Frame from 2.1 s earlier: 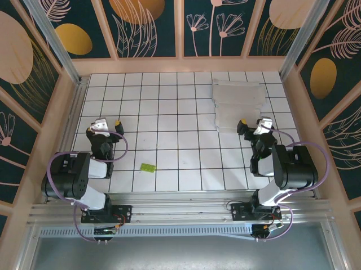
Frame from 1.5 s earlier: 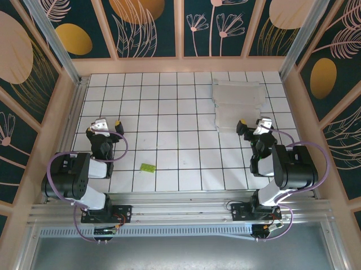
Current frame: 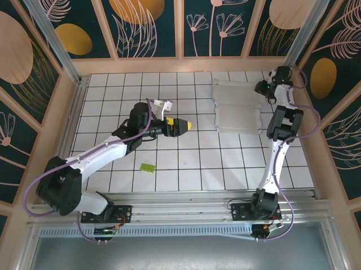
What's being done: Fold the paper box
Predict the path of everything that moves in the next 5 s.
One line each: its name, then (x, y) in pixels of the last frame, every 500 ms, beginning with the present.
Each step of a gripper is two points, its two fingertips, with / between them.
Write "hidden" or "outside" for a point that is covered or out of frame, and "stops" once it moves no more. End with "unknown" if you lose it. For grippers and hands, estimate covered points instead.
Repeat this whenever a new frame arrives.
white and blue paper box: (238, 106) (214, 110) (192, 114) (182, 123) (179, 129) (184, 130) (182, 130) (180, 129) stops
robot's left gripper: (179, 122)/(190, 124) (172, 114)/(186, 114) (147, 106)/(162, 102) (149, 115)/(159, 112) (155, 115)/(155, 115) (158, 109)/(158, 109) (158, 106)/(158, 106) (159, 104)/(159, 104) stops
robot's right gripper: (257, 89)/(264, 92) (246, 95)/(246, 95) (212, 89)/(212, 89) (201, 97)/(202, 97) (199, 98)/(204, 98) (203, 98)/(216, 89) (193, 100)/(196, 92) (190, 99)/(193, 92) (192, 102)/(193, 98) (191, 104)/(192, 102) (191, 102)/(191, 101)

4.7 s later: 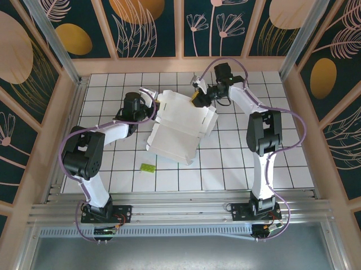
white and blue paper box: (182, 127) (180, 128) (183, 132) (182, 133) (181, 136) (180, 136) (180, 135) (181, 135) (182, 138) stops
robot's left gripper: (158, 102)/(158, 102) (157, 102)/(158, 102) (141, 101)/(147, 99) (160, 114)/(163, 109) (171, 112)/(172, 108) (172, 109)/(172, 109) (173, 109)/(173, 109) (173, 109)/(173, 109) (171, 114)/(173, 110) (155, 93)/(162, 91) (160, 106)/(168, 106)
robot's right gripper: (190, 103)/(191, 100) (190, 102)/(190, 102) (189, 106)/(189, 106) (189, 113)/(189, 113) (186, 115)/(187, 115) (181, 122)/(183, 115) (183, 99)/(190, 96) (181, 113)/(185, 113) (182, 116)/(185, 116) stops

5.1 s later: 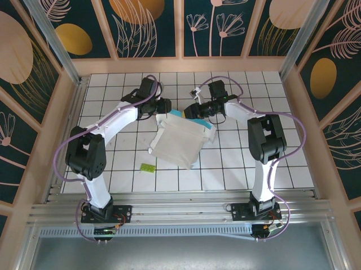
robot's left gripper: (161, 107)/(168, 106) (160, 108)/(169, 107) (161, 107)/(169, 106) (161, 106)/(169, 106) (162, 106)/(170, 105) (159, 104)/(166, 103) (164, 109)/(171, 107) (168, 109)/(173, 107) (158, 110)/(165, 109) (157, 127)/(164, 127) (160, 121)/(167, 121)
robot's right gripper: (182, 116)/(185, 116) (182, 117)/(185, 117) (186, 107)/(195, 104) (184, 122)/(191, 110) (188, 116)/(190, 111) stops

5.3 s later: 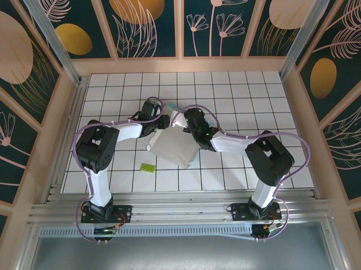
robot's left gripper: (160, 120)/(167, 120) (166, 120)/(170, 120) (169, 121)/(174, 121) (147, 105)/(155, 106) (156, 109)/(162, 111) (161, 113)/(162, 114) (165, 117)/(166, 117) (170, 120)/(172, 120) (162, 123)/(167, 125) (135, 104)/(144, 107) (152, 106)/(157, 112)

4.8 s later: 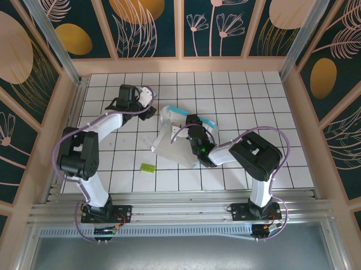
robot's left gripper: (147, 103)/(154, 108) (157, 111)/(161, 116) (162, 114)/(166, 119) (166, 114)/(169, 117) (170, 112)/(173, 115) (171, 112)/(172, 113) (173, 112)/(173, 112) (174, 112)/(174, 112) stops
robot's right gripper: (190, 116)/(190, 115) (190, 117)/(190, 115) (190, 117)/(190, 115) (190, 117)/(191, 115) (191, 117)/(191, 115) (190, 117)/(190, 115) (189, 118)/(189, 116) (178, 122)/(186, 109) (203, 99)/(211, 99) (196, 116)/(201, 119) (195, 120)/(200, 122)

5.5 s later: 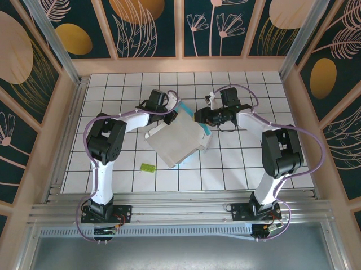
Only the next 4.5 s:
robot's left gripper: (175, 114)/(176, 114) (165, 107)/(171, 109) (161, 94)/(167, 91) (168, 105)/(172, 103) (160, 102)/(166, 100) (155, 106)/(163, 104) (152, 108)/(161, 106) (149, 108)/(158, 106) stops
robot's right gripper: (193, 119)/(197, 121) (189, 120)/(195, 119) (180, 125)/(188, 120) (178, 124)/(186, 117) (181, 112)/(196, 102) (183, 121)/(191, 117) (186, 118)/(190, 115) (194, 110)/(197, 105) (190, 101)/(202, 93) (186, 119)/(193, 116)

